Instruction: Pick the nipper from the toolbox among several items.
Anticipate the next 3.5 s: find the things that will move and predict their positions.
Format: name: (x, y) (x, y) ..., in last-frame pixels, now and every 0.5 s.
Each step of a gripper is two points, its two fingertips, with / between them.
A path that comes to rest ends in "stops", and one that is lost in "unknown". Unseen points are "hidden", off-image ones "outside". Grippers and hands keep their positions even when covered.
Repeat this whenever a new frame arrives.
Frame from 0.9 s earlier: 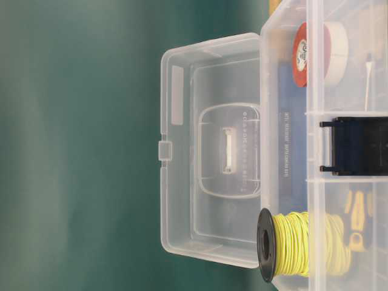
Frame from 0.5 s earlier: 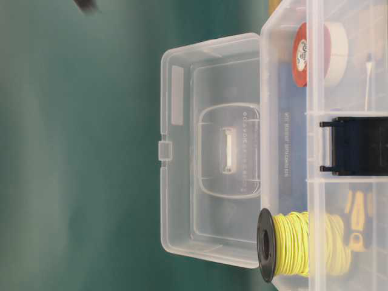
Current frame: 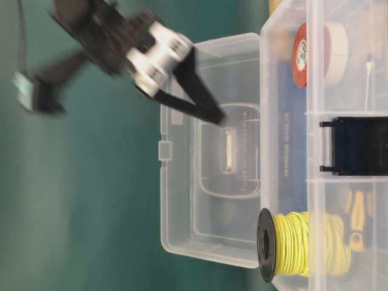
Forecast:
blue-handled long-nose pliers: hidden hidden hidden (252, 155) (202, 150) hidden hidden hidden
black robot gripper: (224, 120)/(221, 121) (314, 140)/(306, 140) (336, 151)/(327, 150) (254, 141)/(247, 141) (203, 127)/(195, 128) outside outside (232, 74)/(213, 92)

